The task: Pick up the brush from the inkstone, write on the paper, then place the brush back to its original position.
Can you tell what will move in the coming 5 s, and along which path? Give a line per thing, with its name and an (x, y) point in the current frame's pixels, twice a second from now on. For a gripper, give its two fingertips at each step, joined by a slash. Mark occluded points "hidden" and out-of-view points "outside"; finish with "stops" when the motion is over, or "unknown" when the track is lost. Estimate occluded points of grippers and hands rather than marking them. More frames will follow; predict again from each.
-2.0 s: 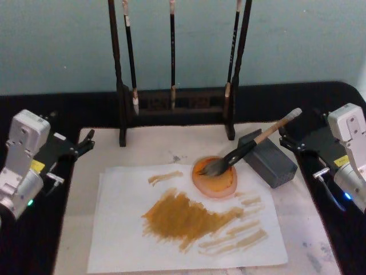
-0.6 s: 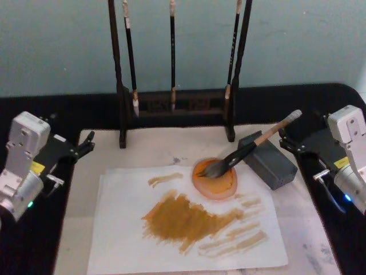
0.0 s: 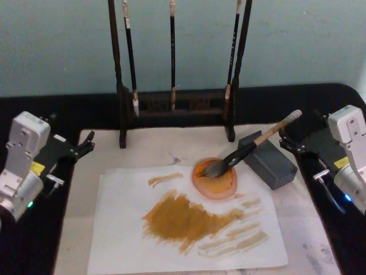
right gripper: (281, 131)/(316, 112) (280, 129)/(315, 112) (281, 121)/(313, 122) (277, 120)/(294, 129) (280, 119)/(285, 128) (277, 117)/(284, 127) (275, 115)/(282, 126) (272, 113)/(280, 125) (272, 111)/(280, 125) (273, 112)/(280, 124) (275, 115)/(280, 123)

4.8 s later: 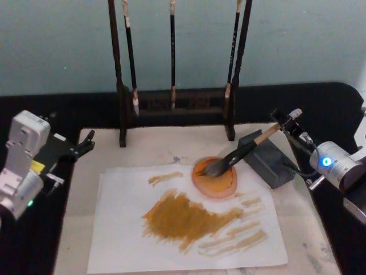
large calligraphy brush with wooden handle: (248, 146) (248, 146) (248, 146) (248, 146) (250, 136) (245, 127) (233, 121) (212, 122) (189, 129) (172, 137) (165, 144)
right gripper: (274, 114)/(280, 123) (276, 118)/(280, 123) (277, 120)/(280, 123) (277, 120)/(280, 123) (280, 108)/(284, 111) (269, 92)/(276, 95) (249, 81)/(258, 84) (221, 85)/(230, 86) (193, 96)/(203, 94) (172, 107)/(182, 104) (164, 117)/(175, 113)

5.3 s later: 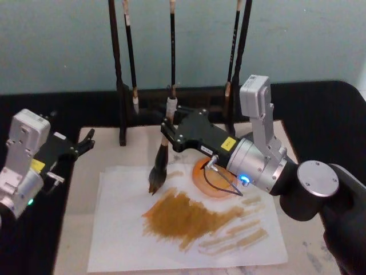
large calligraphy brush with wooden handle: (164, 146) (171, 147) (179, 149) (189, 143) (202, 127) (221, 119) (246, 125) (253, 134) (251, 139) (250, 141) (249, 142)
right gripper: (164, 120)/(174, 116) (172, 123)/(182, 118) (180, 125)/(189, 120) (191, 118)/(201, 113) (209, 96)/(219, 94) (235, 83)/(245, 84) (269, 87)/(277, 90) (284, 105)/(287, 108) (283, 110)/(286, 113) (281, 112)/(284, 115) (280, 115)/(283, 118)

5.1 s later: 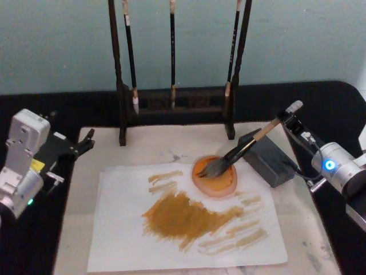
right gripper: (280, 116)/(283, 119) (281, 119)/(284, 122) (279, 117)/(283, 123) (275, 111)/(283, 125) (274, 108)/(283, 126) (275, 110)/(283, 126) (283, 116)/(289, 130) (290, 120)/(297, 133) (282, 124)/(296, 131) (266, 129)/(289, 127) (250, 134)/(282, 122)

